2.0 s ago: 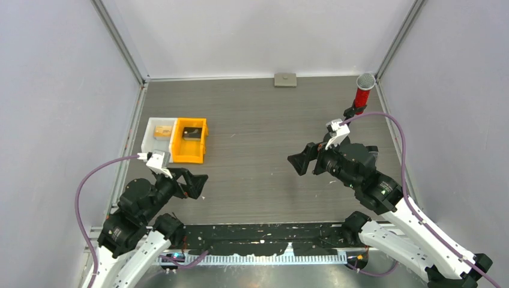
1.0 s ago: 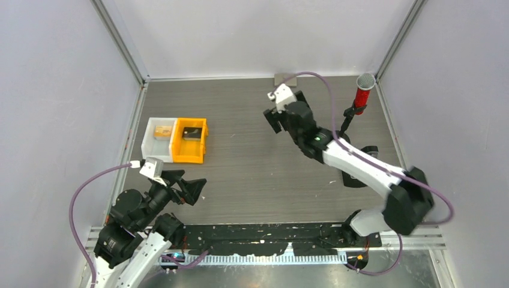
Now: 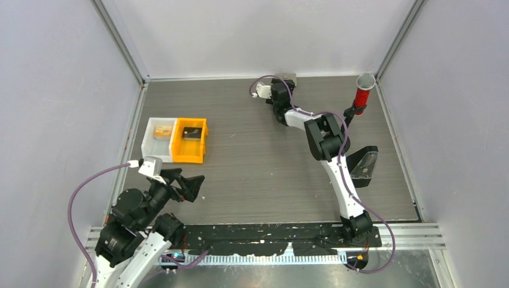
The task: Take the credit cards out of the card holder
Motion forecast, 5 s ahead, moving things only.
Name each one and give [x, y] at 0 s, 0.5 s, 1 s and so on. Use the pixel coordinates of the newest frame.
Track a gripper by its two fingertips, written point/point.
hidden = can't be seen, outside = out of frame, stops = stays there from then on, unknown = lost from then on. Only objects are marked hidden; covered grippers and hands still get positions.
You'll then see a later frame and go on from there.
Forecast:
grey card holder: [285, 80] [285, 80] hidden hidden hidden [262, 183] [265, 180] [286, 168] [276, 182] [271, 185] [271, 185]
robot's left gripper: [182, 168]/[204, 174] [173, 166]/[196, 167] [168, 166]/[192, 166] [165, 169]/[190, 167] [173, 169]/[197, 170] [175, 170]/[199, 171] [174, 170]/[198, 171] [172, 170]/[196, 171] [172, 170]/[195, 171] [181, 172]/[203, 172] [193, 177]/[214, 177]
robot's right gripper: [285, 93]/[289, 80] [286, 85]/[289, 72] [287, 80]/[287, 79] [282, 89]/[283, 88] [268, 118]/[269, 117] [269, 169]/[270, 169] [271, 181]/[271, 180] [289, 168]/[290, 168] [270, 180]/[278, 176] [269, 178]/[281, 174] [271, 184]/[282, 178]

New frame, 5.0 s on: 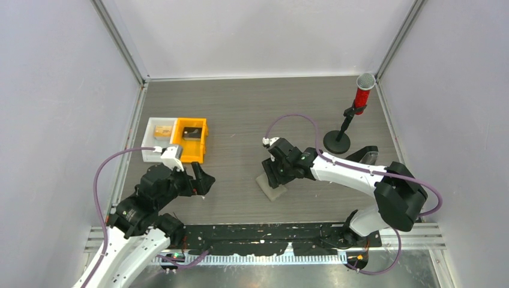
grey card holder: [271, 185] [271, 185] [269, 184] [265, 185] [259, 186] [259, 188] [257, 193] [258, 193] [257, 192] stops
robot's left gripper: [194, 177]/[214, 177] [198, 181]/[217, 181] [201, 185]/[220, 184] [216, 188]/[232, 185] [235, 183]/[247, 179] [244, 188]/[256, 185] [243, 192]/[254, 190] [242, 191]/[257, 190] [245, 188]/[261, 188] [241, 187]/[253, 187] [243, 187]/[249, 187]
robot's right gripper: [271, 184]/[282, 178] [269, 185]/[277, 180] [273, 181]/[274, 181] [268, 184]/[269, 184] [264, 184]/[264, 183] [266, 186]/[266, 186] [268, 190]/[269, 190] [268, 187]/[268, 187] [267, 187]/[268, 187] [270, 187]/[271, 187] [275, 186]/[276, 185]

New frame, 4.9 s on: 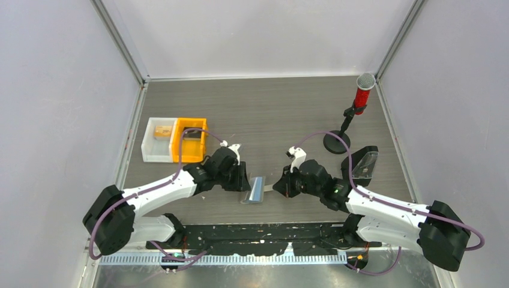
robot's left gripper: [243, 187]/[249, 188] [237, 188]/[241, 188] [240, 191]/[241, 191] [240, 194]/[241, 194] stops
robot's right gripper: [275, 186]/[275, 186] [279, 183]/[280, 182] [278, 186]/[285, 184] [266, 185]/[276, 182] [265, 194]/[276, 192] [263, 194]/[271, 193] [263, 193]/[267, 192] [261, 193]/[262, 193] [257, 192]/[258, 192] [260, 194]/[264, 193] [259, 193]/[270, 191]

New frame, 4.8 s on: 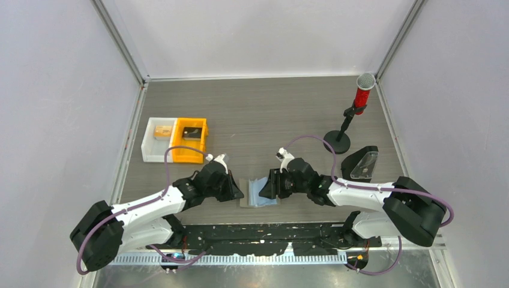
robot's left gripper: [242, 195]/[242, 195] [242, 195]/[243, 195] [243, 196]/[243, 196] [243, 196]/[243, 196] [243, 196]/[243, 196] [243, 196]/[243, 196] [243, 197]/[244, 197] [245, 197]/[245, 196] [236, 194]/[243, 192] [231, 194]/[241, 191] [239, 192]/[243, 191]
robot's right gripper: [259, 194]/[267, 193] [263, 187]/[275, 184] [263, 188]/[273, 186] [263, 190]/[273, 188] [264, 191]/[275, 189] [263, 191]/[274, 190] [259, 189]/[266, 188] [256, 191]/[262, 190] [253, 194]/[259, 194] [247, 199]/[254, 198] [251, 195]/[256, 194]

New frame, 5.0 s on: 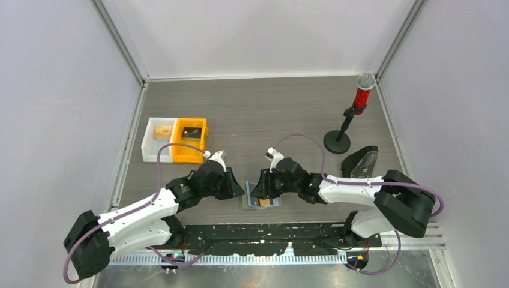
robot's left gripper: [240, 192]/[243, 191] [247, 191]/[250, 190] [252, 194]/[253, 193] [246, 200]/[246, 200] [247, 198]/[248, 198] [257, 193]/[260, 193] [257, 194]/[262, 193] [256, 194]/[262, 193] [257, 194]/[263, 193] [259, 195]/[260, 195] [256, 193]/[256, 193]
robot's right gripper: [251, 195]/[256, 193] [254, 195]/[258, 195] [257, 197]/[260, 196] [259, 197]/[263, 196] [263, 192]/[267, 191] [267, 189]/[271, 189] stops

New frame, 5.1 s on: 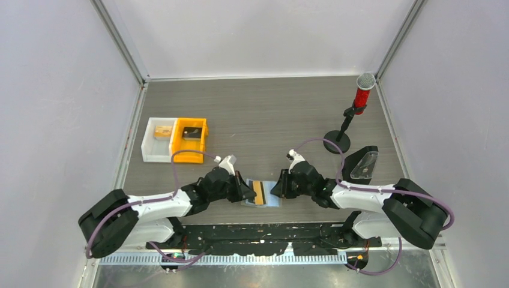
orange credit card: [258, 193] [252, 191] [248, 185] [247, 182] [246, 179] [245, 181] [252, 178] [258, 176] [256, 193] [254, 208] [253, 203]
robot's left gripper: [255, 193]/[255, 193] [247, 192]/[247, 192] [243, 186]/[243, 186] [237, 181]/[237, 180] [241, 182]/[241, 181] [240, 183]/[241, 182] [225, 181]/[234, 174] [224, 180]/[235, 180] [235, 180]/[245, 185] [249, 191]/[253, 195] [256, 196]/[257, 197]
robot's right gripper: [272, 191]/[275, 191] [274, 189]/[279, 187] [269, 176]/[273, 166] [262, 191]/[264, 177] [255, 194]/[256, 182] [253, 187]/[253, 186] [261, 181]/[261, 180] [269, 178]/[269, 177] [267, 187]/[267, 187] [264, 202]/[264, 202] [262, 198]/[262, 198]

